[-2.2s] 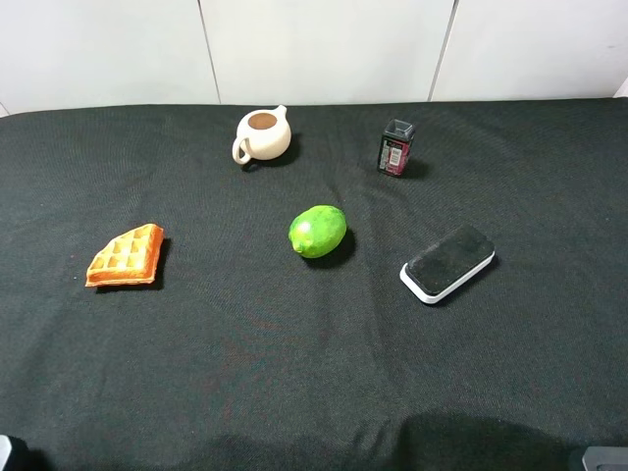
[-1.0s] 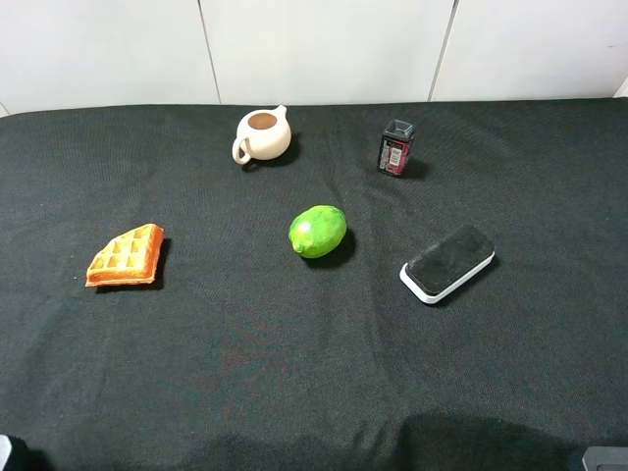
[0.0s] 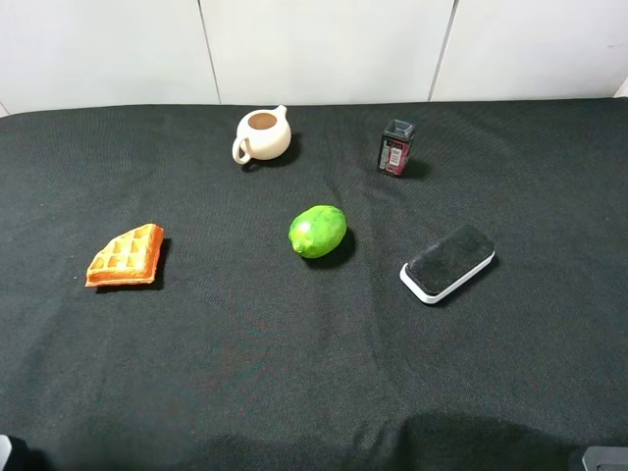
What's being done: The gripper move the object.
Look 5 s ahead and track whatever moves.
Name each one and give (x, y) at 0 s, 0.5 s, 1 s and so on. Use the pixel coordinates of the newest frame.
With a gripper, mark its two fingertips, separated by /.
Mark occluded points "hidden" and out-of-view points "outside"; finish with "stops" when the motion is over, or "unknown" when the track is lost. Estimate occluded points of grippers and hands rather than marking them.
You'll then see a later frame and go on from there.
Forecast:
black robot gripper: outside outside outside (7, 142)/(30, 151) (44, 144)/(109, 155) (137, 157)/(194, 175) (224, 189)/(273, 219) (293, 193)/(337, 226) (294, 204)/(338, 239) (292, 206)/(337, 241) (295, 198)/(338, 233)

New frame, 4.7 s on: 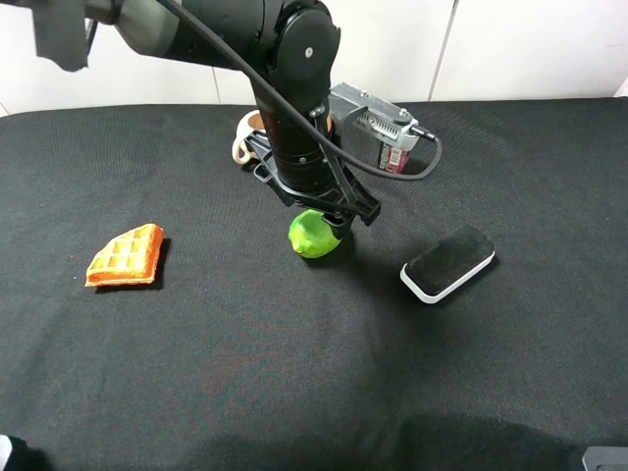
green lime: (318, 232) (318, 232) (318, 232) (318, 233) (318, 234) (318, 234) (318, 234) (319, 234) (319, 231) (320, 209) (319, 165)
black robot gripper: (295, 204)/(339, 239) (294, 194)/(337, 230) (294, 193)/(336, 229) (296, 207)/(337, 241) (298, 216)/(338, 249) (298, 217)/(337, 250) (298, 217)/(337, 250) (300, 220)/(338, 251) (303, 221)/(338, 247) (302, 202)/(343, 232) (298, 159)/(347, 189)

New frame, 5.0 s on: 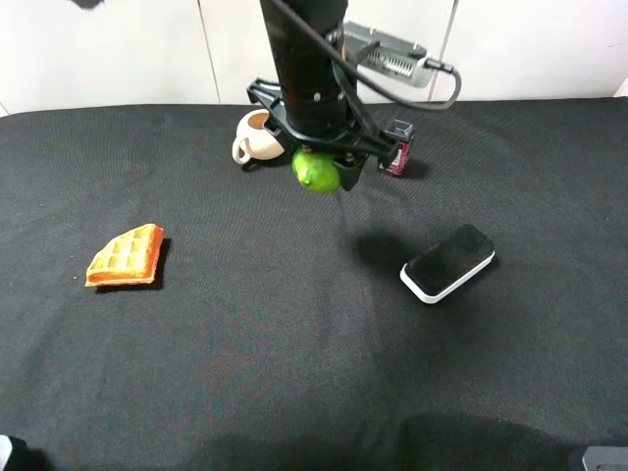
green lime: (320, 166) (309, 158) (291, 151) (264, 140) (231, 123) (185, 108) (146, 99) (140, 140) (131, 176) (128, 197) (124, 200)
black robot gripper: (299, 160)/(347, 189) (288, 153)/(337, 184) (270, 147)/(319, 179) (242, 136)/(292, 166) (208, 122)/(259, 147) (162, 109)/(216, 128) (120, 105)/(177, 117) (115, 147)/(168, 157) (107, 182)/(159, 192) (105, 203)/(156, 212) (102, 207)/(153, 214)

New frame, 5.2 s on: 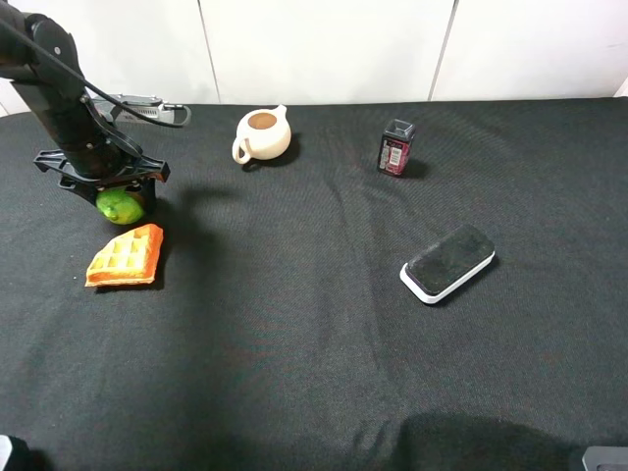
black robot gripper: (100, 207)/(151, 213) (102, 207)/(152, 213) (102, 210)/(152, 216) (103, 212)/(153, 218) (104, 214)/(154, 219) (103, 215)/(153, 220) (100, 216)/(158, 221) (96, 209)/(157, 214) (83, 181)/(146, 185) (53, 138)/(124, 141) (17, 96)/(86, 99)

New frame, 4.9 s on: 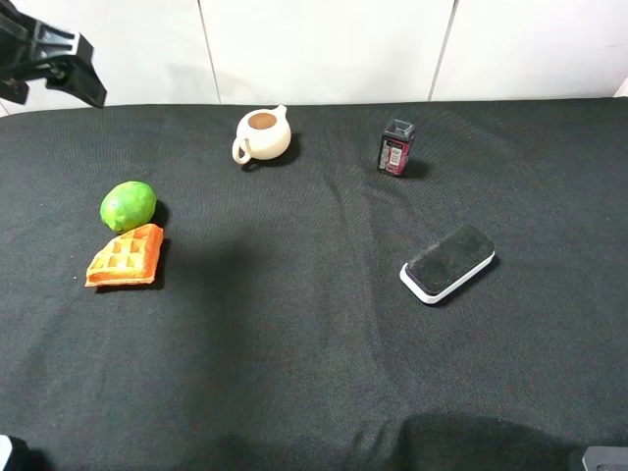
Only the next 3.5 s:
black robot gripper: (23, 104)/(101, 108) (0, 71)/(41, 73) outside outside outside outside outside outside

